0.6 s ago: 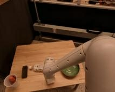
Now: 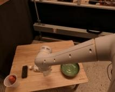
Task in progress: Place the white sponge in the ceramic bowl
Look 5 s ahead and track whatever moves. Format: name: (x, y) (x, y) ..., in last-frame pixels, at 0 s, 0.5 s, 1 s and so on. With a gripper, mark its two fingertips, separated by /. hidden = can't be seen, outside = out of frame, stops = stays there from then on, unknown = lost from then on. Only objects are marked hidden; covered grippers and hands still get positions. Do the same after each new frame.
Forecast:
white sponge: (47, 71) (48, 68) (50, 64) (52, 62) (54, 61) (55, 60) (57, 60) (61, 61) (65, 62) (67, 63) (67, 63)
robot's right gripper: (44, 71)/(42, 71) (46, 64)/(45, 64) (47, 64)/(46, 64) (49, 63)/(48, 64) (51, 61)/(50, 61) (52, 60)/(51, 61) (54, 60)/(53, 60) (58, 60)/(57, 61) (62, 61)/(62, 61) (64, 62)/(63, 62) (65, 62)/(60, 62)

